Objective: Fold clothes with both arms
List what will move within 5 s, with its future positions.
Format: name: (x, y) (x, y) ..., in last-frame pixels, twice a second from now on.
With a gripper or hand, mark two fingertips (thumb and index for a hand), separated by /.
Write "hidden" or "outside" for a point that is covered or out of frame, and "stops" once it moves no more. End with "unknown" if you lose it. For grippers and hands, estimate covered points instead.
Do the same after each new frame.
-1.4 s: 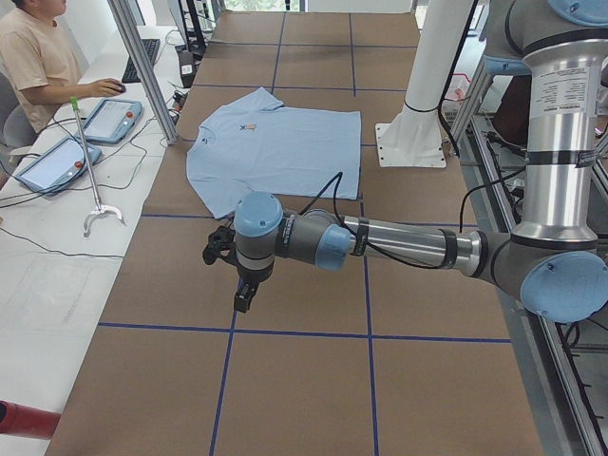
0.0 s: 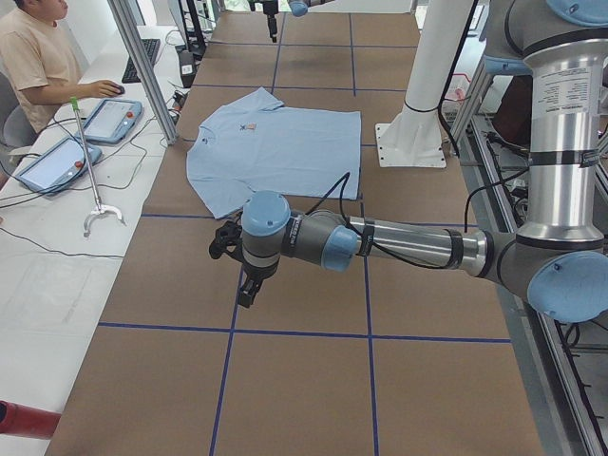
robot's left gripper: (249, 301)/(266, 271) (250, 300)/(266, 270) (250, 300)/(267, 270) (250, 299)/(266, 270) (250, 301)/(267, 271) (250, 302)/(267, 272) (250, 300)/(267, 270) (246, 290)/(264, 261) (252, 289)/(267, 259) (238, 263)/(249, 235) (226, 230)/(231, 205)
robot's right gripper: (277, 42)/(274, 38) (260, 66)/(261, 60) (259, 82)/(263, 75) (260, 88)/(264, 82) (261, 90)/(263, 86) (261, 90)/(262, 89) (258, 94)/(258, 94) (249, 107)/(249, 107) (243, 117)/(246, 116) (247, 114)/(254, 110) (261, 94)/(267, 90)

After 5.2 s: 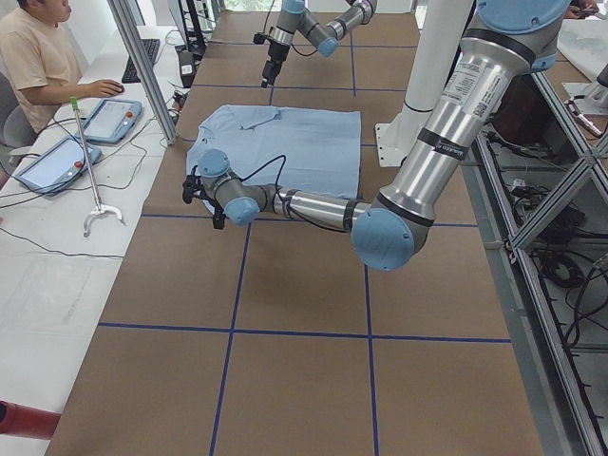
robot's left gripper: (222, 225)/(227, 202) (218, 224)/(222, 203) (217, 225)/(221, 208) (215, 222)/(218, 209) (215, 211)/(216, 209) (227, 175)/(227, 174) (236, 166)/(236, 165) (232, 164)/(232, 164) (242, 156)/(242, 142) (266, 147)/(266, 130) (282, 142)/(281, 126)
robot's right gripper: (264, 89)/(270, 86) (266, 86)/(272, 83) (266, 87)/(273, 84) (267, 87)/(273, 84) (267, 87)/(273, 84) (267, 87)/(273, 84) (267, 87)/(273, 84) (267, 87)/(273, 84) (275, 96)/(282, 92) (310, 101)/(319, 98) (347, 104)/(354, 99)

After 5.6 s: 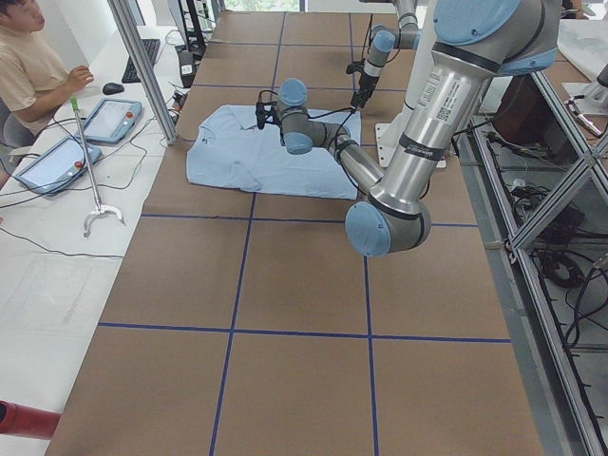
human hand on the left: (85, 69)/(92, 75) (57, 67)/(66, 70) (36, 66)/(46, 66) (27, 68)/(39, 66) (19, 70)/(31, 66) (12, 72)/(9, 66) (11, 79)/(16, 72) (9, 80)/(21, 73) (7, 76)/(21, 72) outside outside
human hand on the right: (81, 68)/(88, 67) (59, 67)/(67, 69) (42, 66)/(50, 67) (35, 64)/(43, 59) (28, 62)/(36, 53) (17, 65)/(11, 63) (21, 72)/(13, 74) (20, 74)/(11, 78) (17, 71)/(8, 75) outside outside
robot's left gripper: (283, 142)/(282, 124) (283, 144)/(282, 127) (283, 145)/(282, 128) (291, 150)/(289, 132) (320, 166)/(315, 150) (340, 185)/(334, 172) (351, 193)/(345, 181) (358, 194)/(352, 184) (361, 197)/(357, 188) (362, 195)/(360, 191) (365, 184)/(365, 184)
robot's right gripper: (353, 113)/(362, 107) (353, 117)/(360, 111) (354, 116)/(357, 113) (357, 113)/(357, 113) (358, 105)/(359, 105) stops

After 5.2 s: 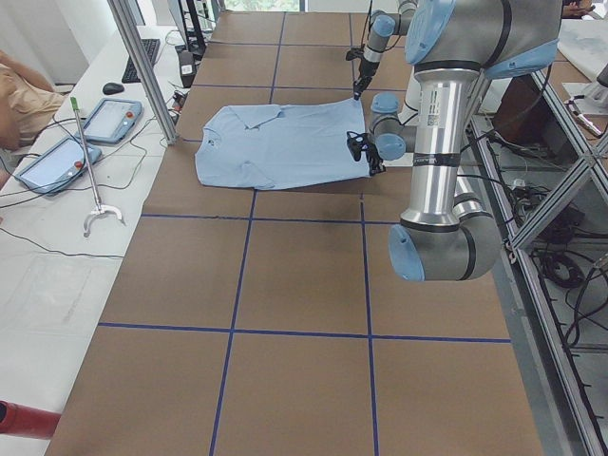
light blue T-shirt: (283, 144) (280, 146) (278, 147) (272, 148) (263, 148) (256, 148) stops
robot's left gripper: (371, 175)/(371, 175) (384, 163)/(384, 163) (363, 155)/(363, 155) (306, 163)/(306, 163) (266, 175)/(266, 175) (234, 185)/(234, 185) (225, 177)/(225, 177) (220, 180)/(220, 180) (219, 183)/(219, 183) (219, 184)/(218, 179) (223, 183)/(222, 171)
robot's right gripper: (357, 100)/(357, 100) (360, 90)/(360, 90) (344, 90)/(344, 90) (300, 93)/(301, 93) (269, 93)/(269, 93) (250, 98)/(250, 98) (246, 100)/(246, 100) (239, 100)/(240, 100) (237, 101)/(237, 101) (235, 104)/(238, 101) (239, 102)/(246, 95)

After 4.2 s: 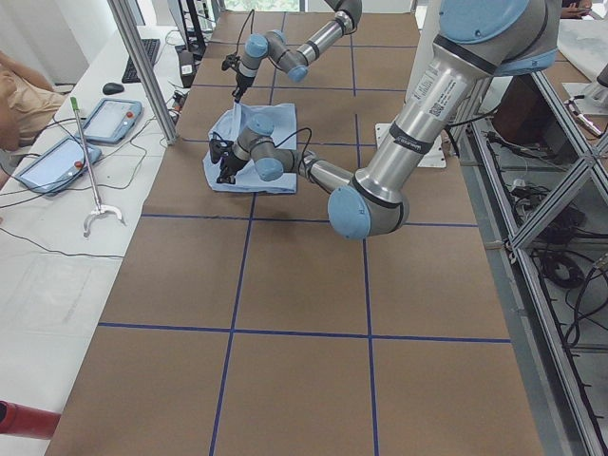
light blue T-shirt: (252, 149) (252, 149) (252, 149) (252, 149) (252, 149) (252, 149) (252, 149) (252, 149) (258, 145) (264, 141) (295, 132)
robot's left gripper: (219, 182)/(219, 182) (219, 186)/(218, 176) (228, 180)/(228, 167) (231, 177)/(231, 160) (232, 178)/(231, 156) (232, 177)/(231, 156) (231, 178)/(231, 156) (231, 178)/(230, 157) (230, 179)/(229, 157) (233, 171)/(232, 149) (253, 157)/(251, 133)
robot's right gripper: (237, 102)/(238, 102) (233, 104)/(239, 98) (252, 101)/(260, 95) (281, 100)/(287, 95) (284, 109)/(291, 105) (284, 107)/(291, 104) (286, 106)/(292, 103) (289, 108)/(294, 105) (291, 106)/(292, 106) (305, 95)/(305, 95) (347, 88)/(348, 87)

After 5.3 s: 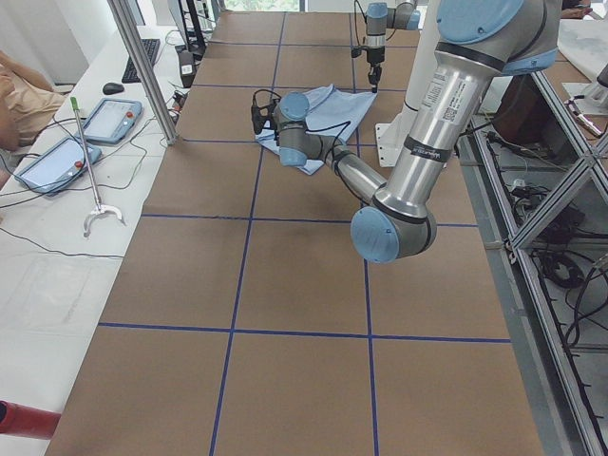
light blue T-shirt: (316, 126) (320, 126) (323, 125) (325, 124) (324, 124) (321, 124) (309, 133) (293, 138) (283, 141) stops
robot's left gripper: (276, 139)/(272, 114) (306, 140)/(299, 117) (327, 159)/(318, 140) (330, 170)/(322, 155) (325, 168)/(321, 160) (317, 164)/(317, 163) (275, 162)/(275, 161) (238, 159)/(238, 159) (226, 163)/(226, 163) (230, 165)/(229, 156) (243, 169)/(241, 156)
robot's right gripper: (374, 93)/(375, 93) (383, 96)/(384, 93) (357, 90)/(362, 87) (343, 99)/(348, 96) (341, 99)/(346, 97) (339, 99)/(344, 97) (336, 101)/(341, 100) (329, 105)/(334, 106) (327, 106)/(332, 107) (329, 112)/(331, 108) (332, 126)/(327, 118)

